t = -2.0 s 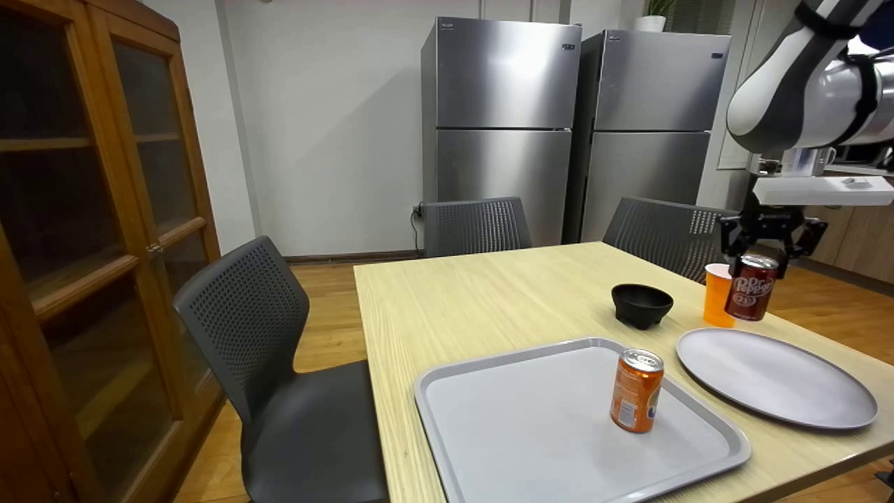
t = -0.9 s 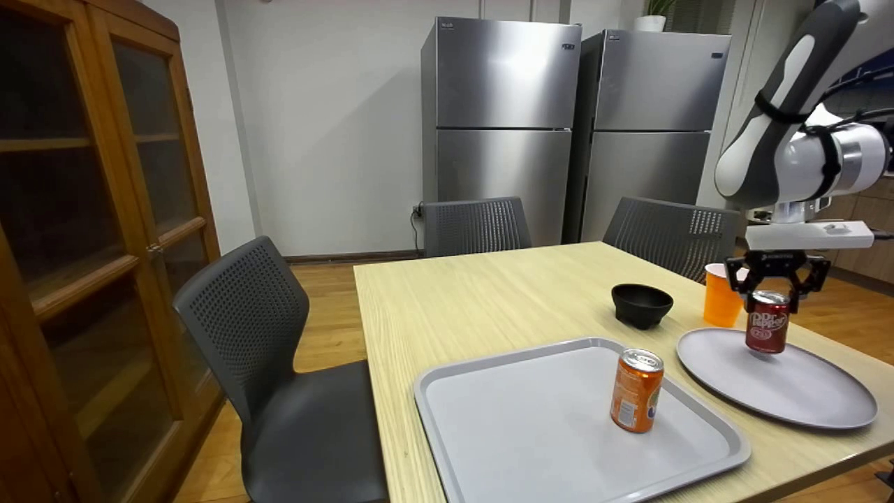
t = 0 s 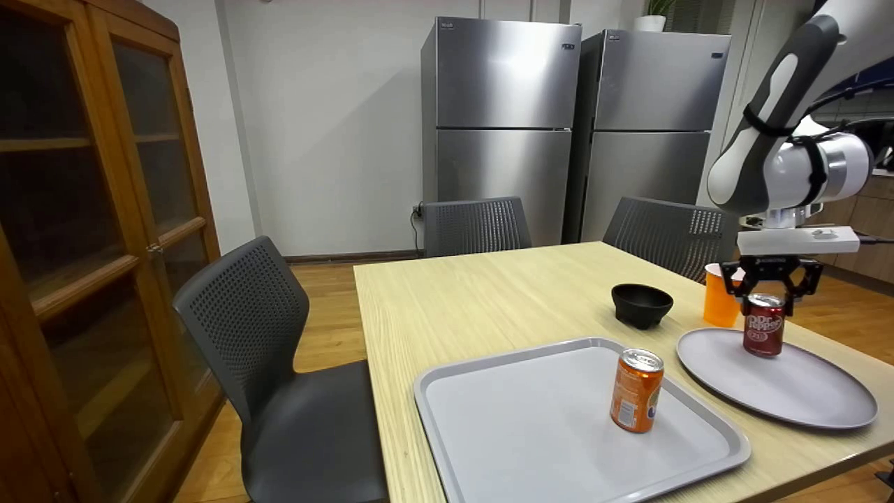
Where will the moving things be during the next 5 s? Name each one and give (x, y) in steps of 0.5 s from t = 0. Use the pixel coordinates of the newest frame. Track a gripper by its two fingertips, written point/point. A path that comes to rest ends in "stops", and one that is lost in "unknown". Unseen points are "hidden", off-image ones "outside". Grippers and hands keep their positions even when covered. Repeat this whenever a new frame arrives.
gripper: (787, 314)/(749, 315) (794, 309)/(743, 310) (789, 276)/(732, 277) (760, 245)/(704, 248) (726, 237)/(670, 242) (692, 244)/(635, 250) (690, 279)/(629, 286) (708, 319)/(643, 326) (705, 351)/(640, 356) (693, 367)/(628, 372) (677, 369)/(615, 373)

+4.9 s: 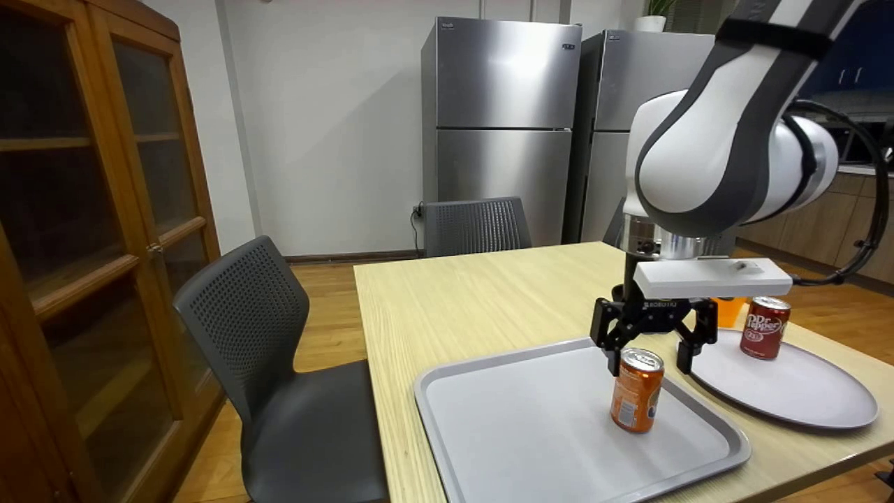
orange soda can: (637, 390) (636, 390) (629, 390) (625, 386) (629, 361) (659, 342) (703, 330) (737, 331) (755, 340) (761, 351) (758, 355)
gripper: (679, 369)/(617, 374) (666, 368)/(606, 372) (652, 375)/(613, 377) (649, 371)/(610, 373) (650, 348)/(613, 350) (682, 327)/(645, 329) (728, 317)/(690, 317) (766, 319)/(725, 318) (784, 327)/(742, 326) (788, 340)/(747, 339) (785, 342)/(744, 342)

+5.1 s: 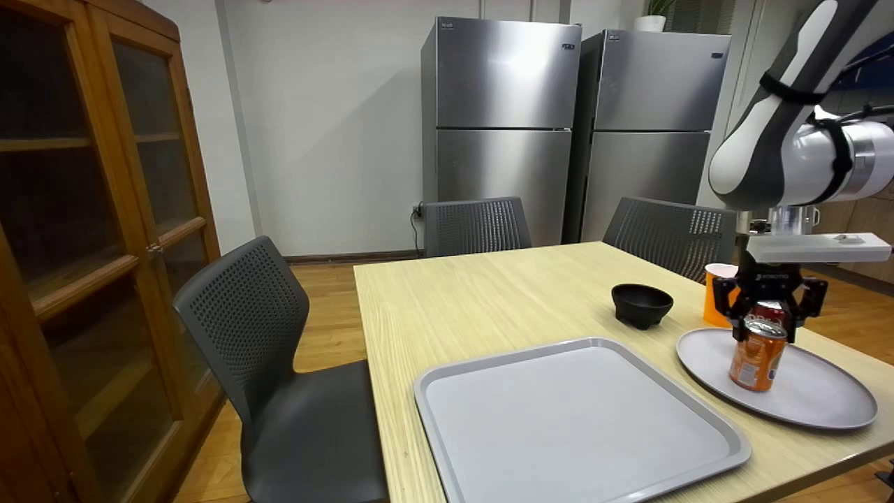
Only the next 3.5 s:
gripper: (786, 340)/(742, 340) (784, 313)/(726, 314) (764, 281)/(710, 284) (732, 256)/(683, 263) (700, 245)/(653, 253) (681, 239)/(635, 250) stops

